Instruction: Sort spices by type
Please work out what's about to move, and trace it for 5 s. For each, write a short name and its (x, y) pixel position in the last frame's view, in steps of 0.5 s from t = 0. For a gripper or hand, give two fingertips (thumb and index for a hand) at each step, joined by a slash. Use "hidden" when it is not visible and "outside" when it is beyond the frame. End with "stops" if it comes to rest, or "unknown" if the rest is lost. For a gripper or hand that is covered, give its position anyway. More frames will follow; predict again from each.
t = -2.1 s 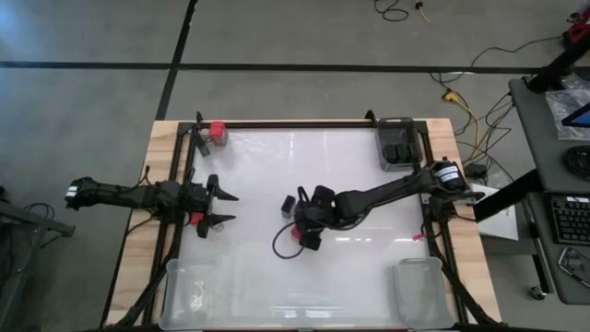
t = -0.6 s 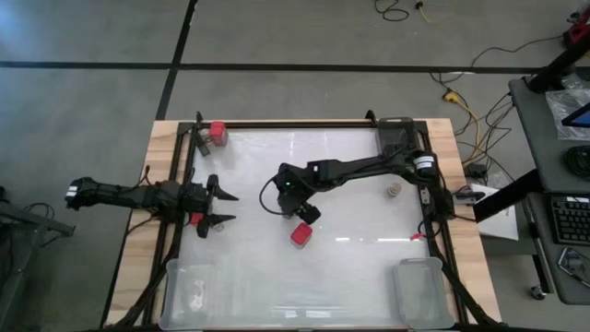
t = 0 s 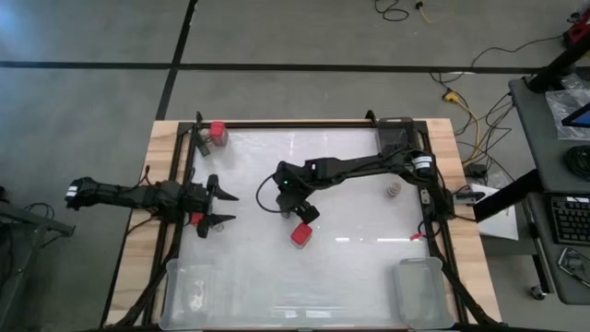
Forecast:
black-lidded square spice jar: (289, 207) (289, 207) (289, 207) (289, 206) (312, 189) (368, 150) (394, 135) (397, 137) stops
robot's right gripper: (288, 211)/(281, 201) (287, 209)/(285, 201) (290, 210)/(287, 200) (291, 210)/(289, 201) (297, 191)/(297, 184) (369, 122)/(375, 119) (386, 123)/(393, 122) (385, 131)/(392, 130) (384, 135)/(391, 134) stops

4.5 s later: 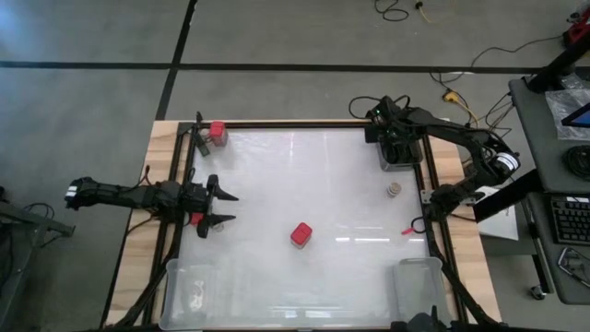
robot's left gripper: (239, 201)/(236, 217) (239, 201)/(236, 217) (239, 201)/(236, 217) (239, 201)/(236, 217) (239, 201)/(236, 217) (235, 194)/(231, 210) (218, 168)/(214, 184) (195, 145)/(208, 147) (182, 146)/(197, 142) (195, 144)/(209, 139) (191, 143)/(204, 137)
robot's right gripper: (383, 135)/(390, 135) (382, 136)/(389, 135) (381, 135)/(390, 134) (382, 127)/(394, 126) (338, 159)/(348, 147) (320, 189)/(324, 173) (320, 211)/(321, 195) (321, 224)/(322, 205) (318, 217)/(320, 195) stops

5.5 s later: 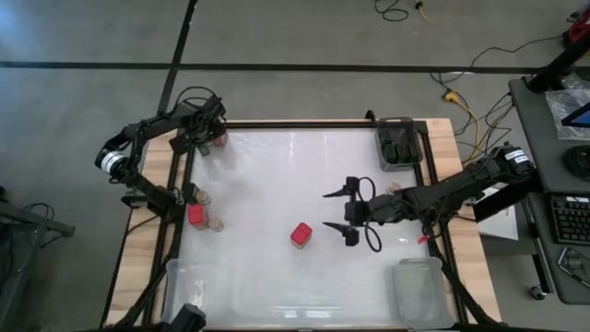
black-lidded square spice jar: (202, 147) (204, 147) (210, 153) (219, 161) hidden hidden hidden hidden hidden (319, 215) (319, 215)
robot's left gripper: (192, 146)/(204, 141) (198, 145)/(206, 142) (202, 150)/(209, 148) (239, 168)/(246, 170) (287, 194)/(291, 201) (312, 200)/(315, 208) (320, 204)/(322, 213) (319, 207)/(322, 217) (317, 199)/(321, 213) (295, 206)/(299, 221) (281, 201)/(283, 215)
robot's right gripper: (323, 221)/(323, 197) (323, 221)/(324, 198) (324, 221)/(324, 199) (324, 222)/(324, 200) (337, 233)/(333, 210) (351, 229)/(348, 210) (350, 229)/(347, 211) (350, 230)/(347, 211) (340, 239)/(335, 217) (321, 221)/(320, 200) (321, 222)/(318, 204)

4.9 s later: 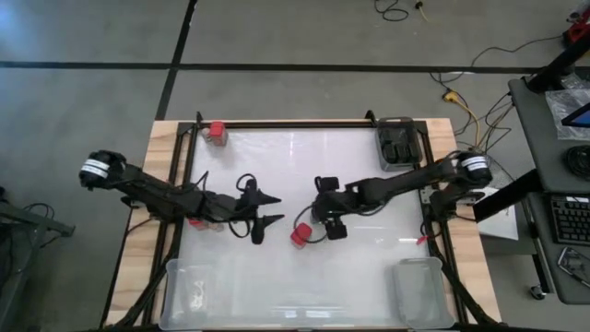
black-lidded square spice jar: (319, 215) (319, 215) (320, 210) (334, 193) (349, 176) hidden (388, 129) (386, 133) (387, 137) stops
white-lidded round spice jar: hidden (81, 146) (102, 132) (110, 126) stops
silver-lidded dark spice jar: hidden (7, 156) (11, 148) stops
robot's left gripper: (282, 201)/(284, 215) (281, 202)/(283, 216) (282, 194)/(286, 208) (282, 194)/(286, 208) (286, 191)/(290, 206) (279, 193)/(281, 208) stops
robot's right gripper: (320, 221)/(317, 202) (319, 221)/(317, 207) (320, 216)/(320, 209) (333, 199)/(334, 192) (362, 161)/(367, 156) (388, 128)/(394, 126) (398, 121)/(405, 119) (396, 123)/(403, 121) (394, 128)/(401, 127) stops

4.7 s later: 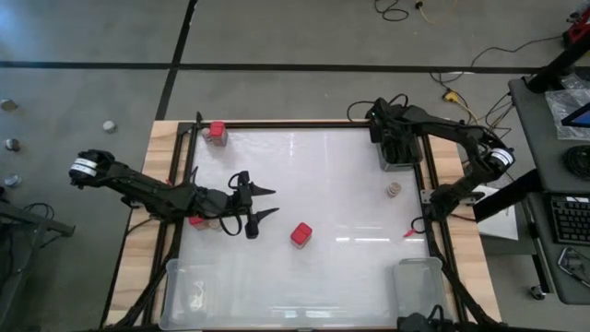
robot's left gripper: (276, 193)/(279, 208) (276, 193)/(279, 208) (276, 193)/(279, 208) (276, 193)/(279, 208) (276, 193)/(279, 208) (276, 193)/(279, 208) (256, 186)/(261, 200) (215, 184)/(226, 193) (192, 179)/(204, 185) (189, 182)/(201, 188) (178, 195)/(190, 200)
robot's right gripper: (394, 132)/(401, 131) (394, 133)/(401, 131) (393, 134)/(402, 132) (393, 134)/(400, 133) (392, 131)/(403, 129) (371, 150)/(382, 144) (346, 185)/(354, 175) (342, 217)/(348, 204) (342, 225)/(348, 206) stops

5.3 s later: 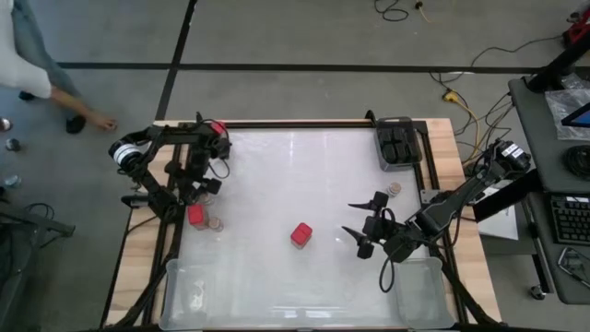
black-lidded square spice jar: (192, 194) (202, 178) (238, 165) (270, 175) (284, 186) (280, 202) (280, 207) (281, 207) (287, 207) stops
hand on the left: (8, 121)/(6, 130) outside outside outside outside outside outside outside (20, 177)/(18, 184) outside outside
hand on the right: (106, 129)/(115, 127) (68, 118)/(76, 120) outside outside outside outside outside outside outside outside outside
robot's left gripper: (182, 193)/(193, 198) (190, 185)/(196, 188) (244, 157)/(248, 161) (275, 173)/(278, 179) (289, 184)/(291, 190) (279, 202)/(281, 209) (282, 204)/(284, 211) (282, 205)/(284, 212) (287, 194)/(289, 205) (301, 191)/(302, 207) (280, 196)/(280, 212)
robot's right gripper: (342, 225)/(348, 206) (343, 224)/(348, 205) (348, 219)/(353, 201) (351, 216)/(356, 200) (356, 222)/(360, 206) (356, 226)/(359, 210) (354, 227)/(358, 211) (354, 228)/(358, 209) (354, 235)/(357, 212) (352, 236)/(355, 212) (319, 232)/(322, 208)

